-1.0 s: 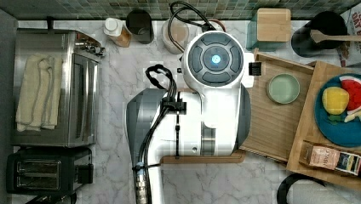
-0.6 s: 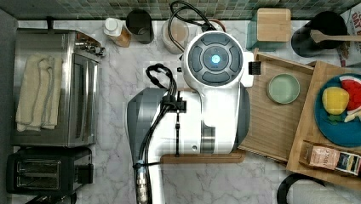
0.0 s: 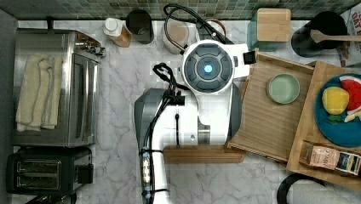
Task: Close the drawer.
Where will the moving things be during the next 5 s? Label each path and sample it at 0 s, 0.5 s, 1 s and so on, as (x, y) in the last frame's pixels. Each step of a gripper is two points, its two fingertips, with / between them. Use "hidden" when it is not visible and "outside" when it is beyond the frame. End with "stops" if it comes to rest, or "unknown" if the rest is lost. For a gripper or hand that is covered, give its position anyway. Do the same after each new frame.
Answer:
wooden drawer with black handle: (271, 107) (271, 107) (271, 107) (271, 107) (271, 107) (271, 107) (276, 108) (290, 112) (303, 116) (316, 120) (326, 123)
gripper: (206, 66)/(202, 62) (204, 72)/(199, 70) (203, 77)/(198, 75) (203, 80)/(198, 79) (210, 85)/(206, 84) (215, 83)/(211, 82) (220, 84)/(216, 83) (229, 88)/(225, 87) (245, 93)/(241, 92) (280, 102)/(275, 101) (288, 104)/(284, 103)

